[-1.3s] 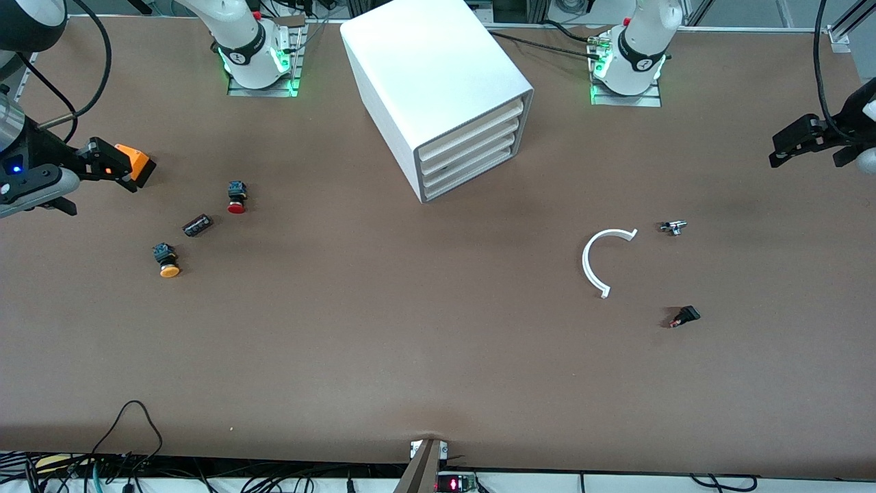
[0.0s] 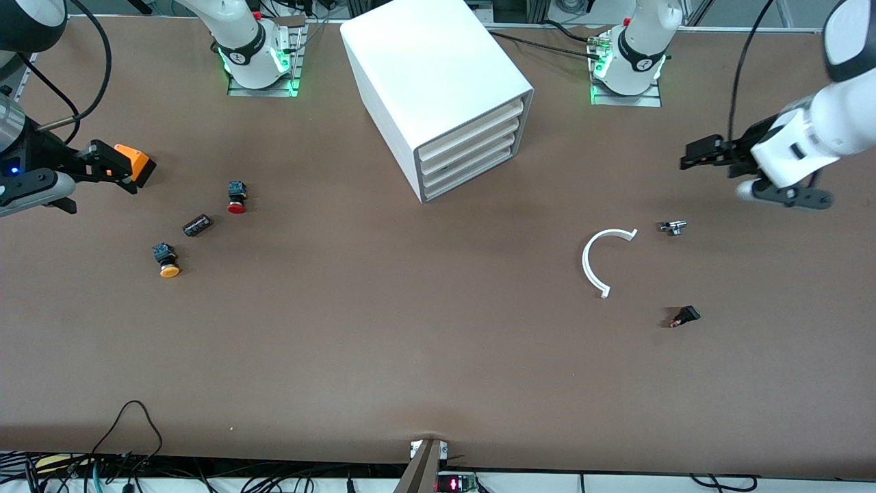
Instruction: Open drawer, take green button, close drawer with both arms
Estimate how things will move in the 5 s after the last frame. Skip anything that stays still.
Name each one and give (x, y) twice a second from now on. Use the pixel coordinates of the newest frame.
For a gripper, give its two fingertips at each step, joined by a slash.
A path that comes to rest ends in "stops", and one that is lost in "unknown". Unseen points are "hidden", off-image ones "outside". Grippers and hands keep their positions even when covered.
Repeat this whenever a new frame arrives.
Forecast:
white drawer: (456, 142) (456, 142) (456, 142) (456, 142) (456, 142) (456, 142) (456, 142) (456, 142) (461, 149) (470, 161) (476, 170)
green push button: hidden hidden hidden hidden hidden hidden hidden hidden (447, 164) (459, 176) (465, 186)
robot's left gripper: (682, 165)/(726, 173) (609, 174)/(643, 187) (546, 174)/(568, 191) (518, 171)/(530, 190) (490, 163)/(497, 179) (463, 147)/(469, 160) (462, 148)/(467, 158) (462, 147)/(463, 149) (468, 155)/(468, 156) (478, 172)/(479, 174) (485, 183)/(485, 185)

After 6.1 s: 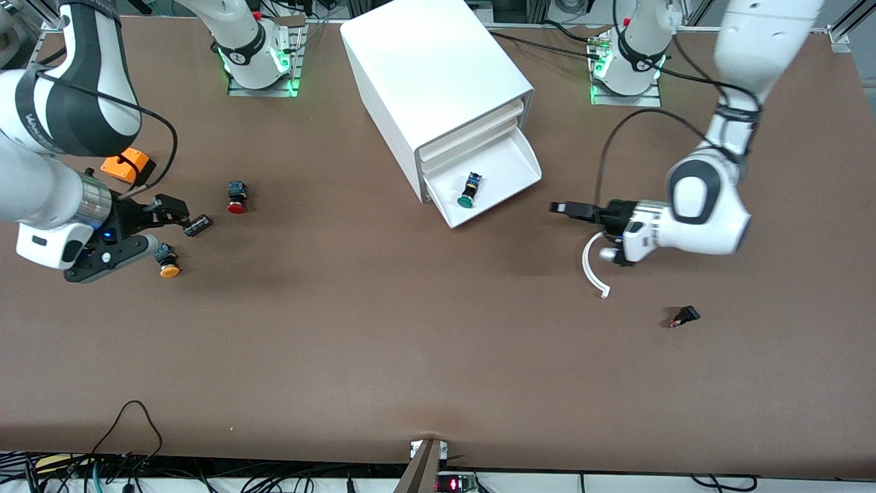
green push button: (469, 190) (469, 190) (469, 190) (469, 190) hidden hidden hidden hidden hidden hidden (288, 264)
robot's left gripper: (550, 207)/(567, 214) (642, 213)/(672, 226) (718, 203)/(759, 204) (751, 194)/(798, 192) (744, 183)/(796, 179) (750, 180)/(802, 172) (742, 178)/(799, 172) (740, 179)/(797, 171) (690, 194)/(739, 180) (618, 227)/(659, 210) (555, 243)/(590, 229)
robot's right gripper: (142, 244)/(186, 224) (189, 246)/(232, 228) (313, 249)/(355, 242) (429, 225)/(467, 233) (454, 199)/(488, 214) (464, 188)/(495, 204) (468, 183)/(491, 193) (473, 185)/(484, 190) (451, 196)/(464, 201) (358, 221)/(373, 222) (266, 253)/(281, 251)

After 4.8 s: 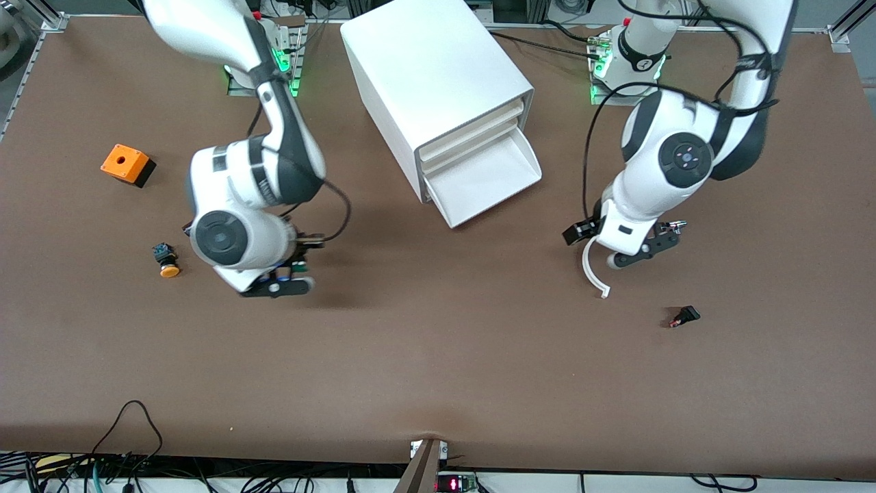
white drawer: (479, 174) (475, 169) (472, 164) (467, 158) (457, 145) stops
green push button: (296, 262) (271, 270) (247, 277) (224, 285) hidden (216, 288) stops
robot's left gripper: (572, 240)/(609, 225) (517, 243)/(548, 229) (480, 222)/(510, 208) (462, 207)/(491, 192) (447, 190)/(477, 177) (441, 183)/(471, 170) (452, 205)/(482, 191) (516, 241)/(547, 228) (585, 247)/(619, 238) (645, 244)/(682, 237) (694, 210)/(739, 204)
robot's right gripper: (293, 243)/(308, 243) (233, 263)/(247, 260) (214, 270)/(227, 267) (212, 274)/(231, 269) (205, 278)/(240, 269) (201, 273)/(240, 261) (160, 247)/(206, 230) (124, 222)/(176, 201) (125, 214)/(177, 192) (101, 207)/(152, 183) (68, 188)/(119, 163)

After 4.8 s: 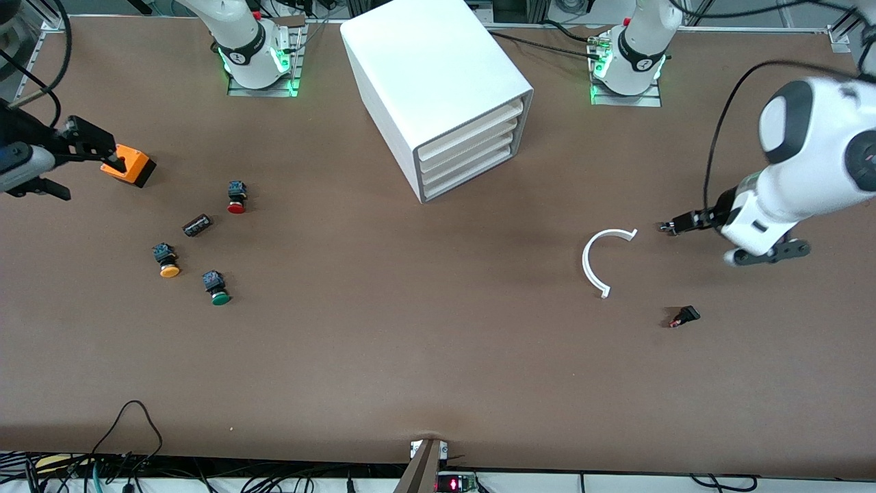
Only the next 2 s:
robot's left gripper: (674, 230)/(716, 224) (710, 190)/(759, 184) (745, 169)/(798, 163) (762, 163)/(819, 160) (764, 162)/(822, 160)
robot's right gripper: (73, 195)/(124, 171) (72, 186)/(124, 161) (75, 178)/(129, 154) (82, 177)/(136, 152) (74, 176)/(129, 153)

